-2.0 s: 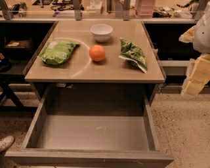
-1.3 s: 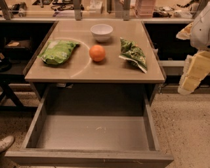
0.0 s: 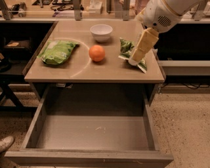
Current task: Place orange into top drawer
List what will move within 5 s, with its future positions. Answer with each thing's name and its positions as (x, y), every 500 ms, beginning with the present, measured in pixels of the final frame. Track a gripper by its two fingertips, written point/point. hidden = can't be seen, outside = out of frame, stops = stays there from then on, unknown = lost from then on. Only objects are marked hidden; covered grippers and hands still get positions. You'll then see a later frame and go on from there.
robot gripper: (132, 64)/(137, 44) (126, 63)/(129, 44) (116, 61)/(119, 43) (109, 59)/(111, 43) (105, 58)/(107, 43) (101, 57)/(102, 43) (100, 59)/(102, 45) (97, 60)/(99, 47) (95, 62)/(97, 48) (94, 63)/(96, 49) (94, 62)/(96, 50)

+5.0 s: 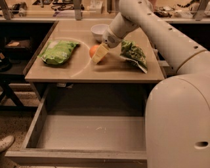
orange: (97, 53) (97, 53) (98, 53) (99, 55) (102, 58) (105, 64) (105, 73) (105, 89) (105, 94) (102, 110) (98, 122)
robot gripper: (94, 62)/(96, 50) (94, 61)/(95, 51) (95, 62)/(96, 51) (97, 63)/(98, 53) (100, 67)/(101, 56) (102, 74)/(103, 61) (101, 85)/(103, 71) (100, 101)/(102, 86) (99, 105)/(101, 91) (96, 121)/(98, 107) (93, 132)/(95, 119)

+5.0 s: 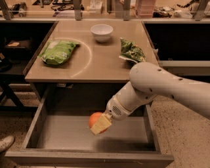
orange: (98, 122) (98, 125) (95, 131) (93, 134) (93, 133) (93, 133) (93, 133) (93, 133) (92, 134) stops
robot gripper: (93, 132)/(95, 119) (92, 135)/(94, 121) (90, 141)/(92, 128) (88, 144)/(90, 132) (87, 142)/(89, 131) (87, 142)/(89, 130) (87, 142)/(89, 130) (87, 143)/(89, 130) (85, 144)/(87, 129) stops

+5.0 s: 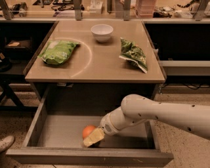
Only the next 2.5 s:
robot gripper: (84, 145)/(87, 128) (87, 137)/(90, 124) (91, 129)/(94, 119) (96, 121)/(99, 114) (100, 114)/(103, 108) (125, 92)/(127, 87)

